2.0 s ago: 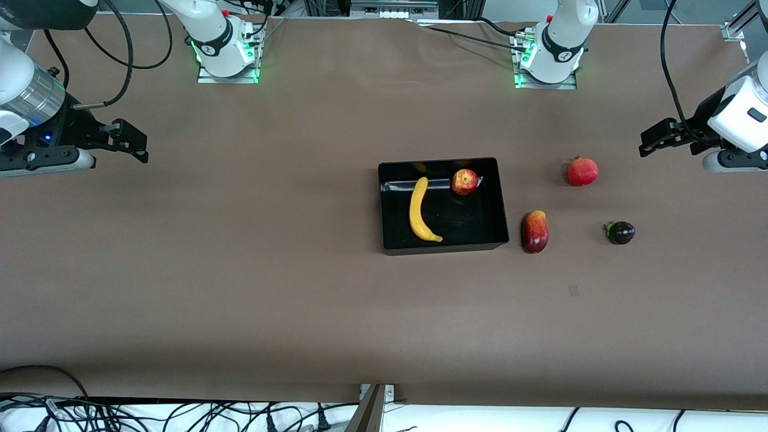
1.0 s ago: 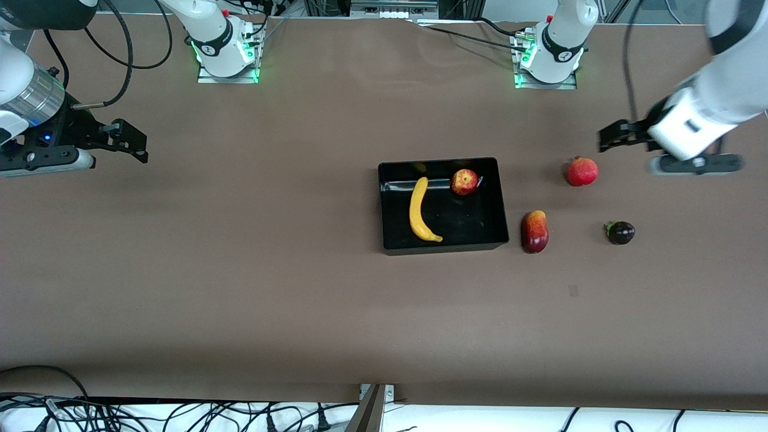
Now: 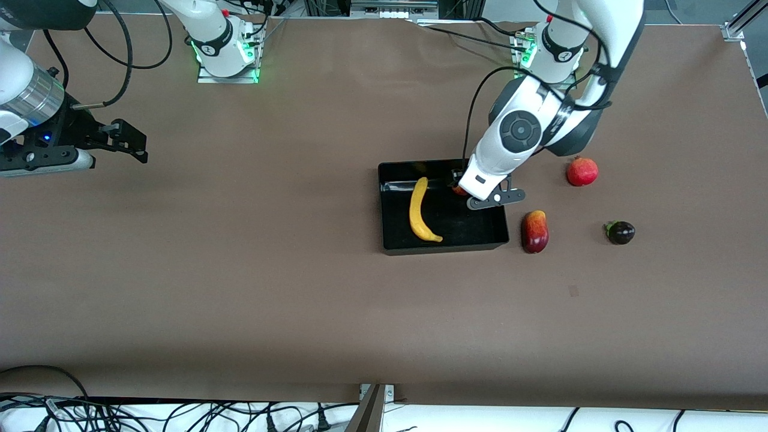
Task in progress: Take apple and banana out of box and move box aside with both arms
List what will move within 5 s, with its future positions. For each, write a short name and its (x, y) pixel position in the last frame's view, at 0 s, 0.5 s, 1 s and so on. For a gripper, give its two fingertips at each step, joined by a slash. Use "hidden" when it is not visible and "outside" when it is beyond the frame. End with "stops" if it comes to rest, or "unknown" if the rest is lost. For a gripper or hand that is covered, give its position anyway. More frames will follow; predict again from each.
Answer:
red-yellow apple: (464, 181) hidden hidden hidden hidden (543, 173) (535, 173) hidden (535, 173) stops
robot's left gripper: (455, 184)/(487, 178) (454, 185)/(484, 181) (455, 184)/(475, 182) (466, 179)/(488, 176) (537, 177)/(561, 180) (525, 174)/(545, 178) (522, 174)/(553, 177) (490, 181)/(526, 178) (424, 205)/(456, 198) (401, 203)/(430, 198) (400, 202)/(428, 197)

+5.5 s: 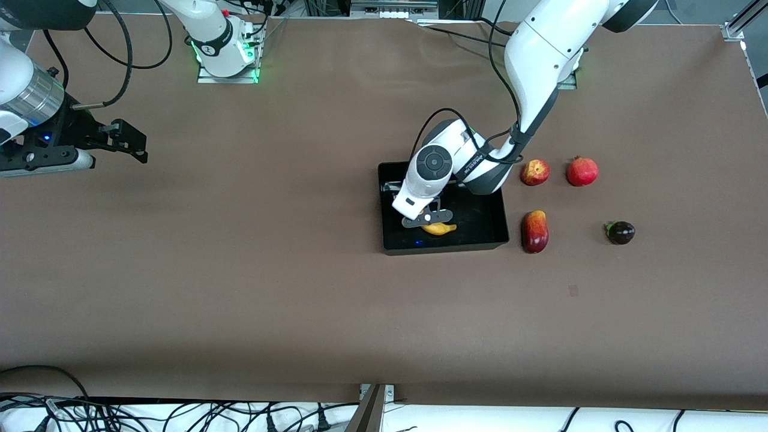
yellow banana: (428, 209) (455, 211) (522, 220) (574, 241) (573, 251) stops
robot's left gripper: (407, 202)/(418, 200) (431, 197)/(444, 195) (506, 211)/(520, 213) (576, 232)/(588, 236) (558, 232)/(573, 237) (583, 218)/(617, 229) (617, 191)/(665, 201) (621, 160)/(670, 168) (618, 162)/(665, 170) (612, 167)/(658, 174) (624, 167)/(670, 173)
robot's right gripper: (97, 164)/(144, 159) (97, 164)/(144, 159) (97, 164)/(144, 159) (97, 164)/(144, 159) (97, 164)/(144, 159) (97, 164)/(144, 159) (97, 164)/(145, 159) (103, 166)/(150, 160) (172, 169)/(214, 157) (275, 186)/(311, 172) (369, 194)/(400, 184)

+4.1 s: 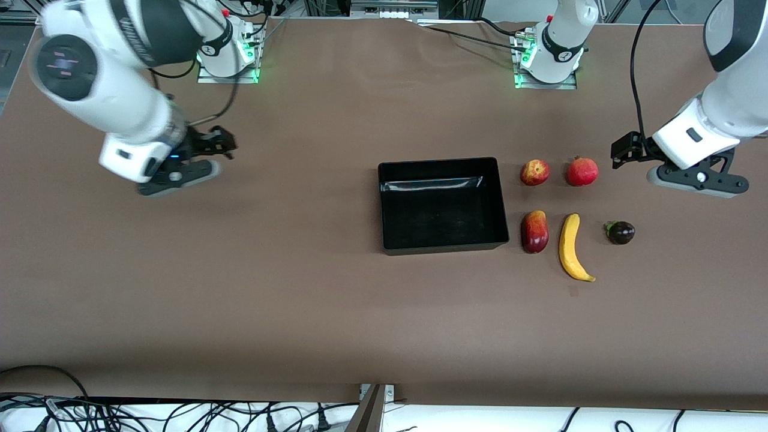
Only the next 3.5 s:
black box: (442, 205) (442, 205) (442, 205) (442, 205) (430, 208) (356, 224) (244, 236) (238, 227)
robot's right gripper: (187, 169)/(228, 156) (303, 191)/(338, 179) (373, 194)/(404, 184) (375, 196)/(399, 188) (377, 197)/(379, 197) (279, 218)/(281, 218) (178, 226)/(180, 226) (184, 220)/(188, 219)

